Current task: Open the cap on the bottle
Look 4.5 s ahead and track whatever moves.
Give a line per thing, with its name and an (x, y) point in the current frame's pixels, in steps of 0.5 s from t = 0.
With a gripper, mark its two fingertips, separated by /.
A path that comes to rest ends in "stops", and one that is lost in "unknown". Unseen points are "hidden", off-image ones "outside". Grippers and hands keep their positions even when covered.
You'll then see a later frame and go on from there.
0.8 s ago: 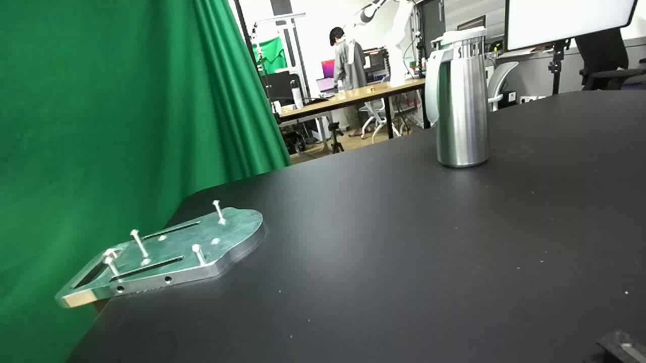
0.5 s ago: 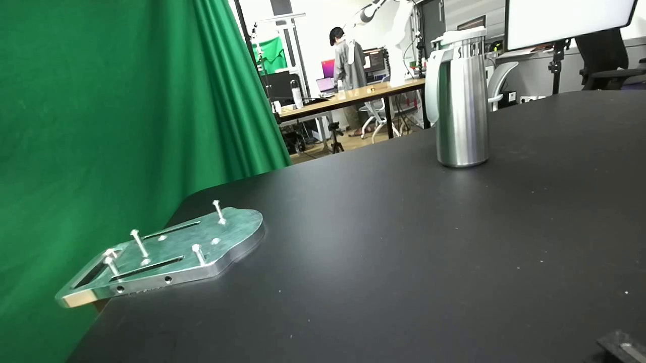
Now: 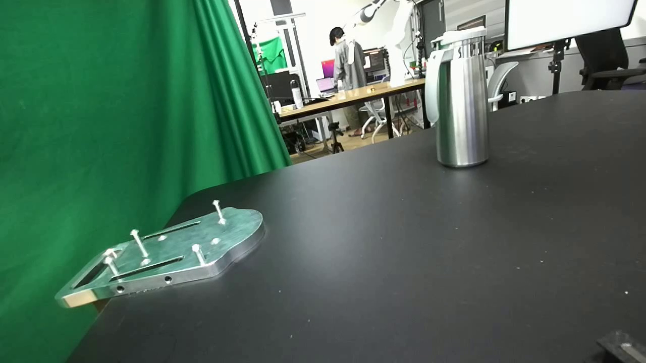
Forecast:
black robot gripper: outside outside outside outside outside outside outside (453, 14)/(459, 13) (454, 30)/(459, 29) (453, 34)/(458, 33)

